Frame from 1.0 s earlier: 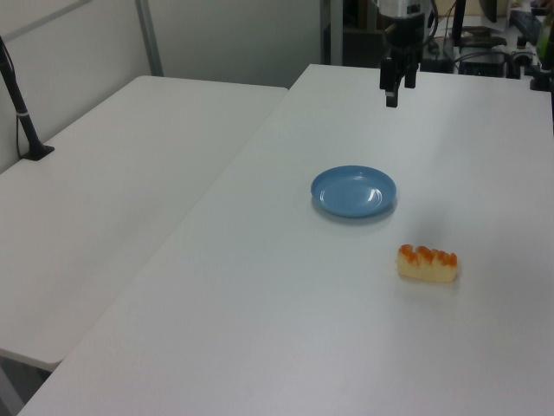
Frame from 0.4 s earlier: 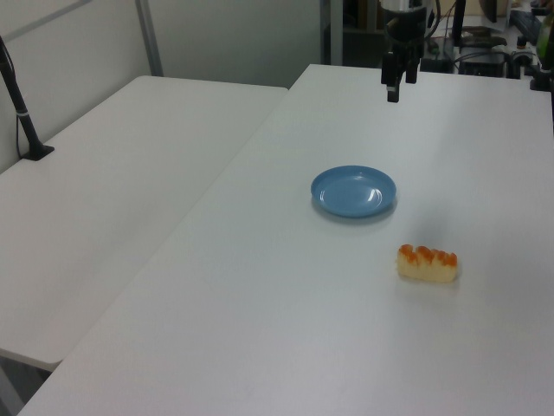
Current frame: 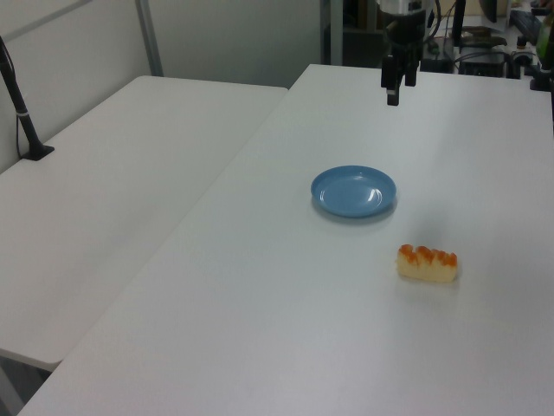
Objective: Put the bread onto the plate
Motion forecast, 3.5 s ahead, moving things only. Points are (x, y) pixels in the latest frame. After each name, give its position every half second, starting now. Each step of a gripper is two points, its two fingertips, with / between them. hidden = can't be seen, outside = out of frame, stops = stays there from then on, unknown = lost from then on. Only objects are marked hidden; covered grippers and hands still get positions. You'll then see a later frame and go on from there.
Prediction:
bread: (427, 263) (427, 263) (427, 263) (427, 263) (402, 225) (379, 167) (359, 183) (353, 191)
gripper: (409, 88)/(393, 106) (408, 151)/(400, 175) (424, 217)/(424, 246) (432, 255)/(431, 286) (410, 237)/(408, 249) (382, 167)/(377, 176) (364, 181)/(356, 195) (357, 158)/(344, 179)

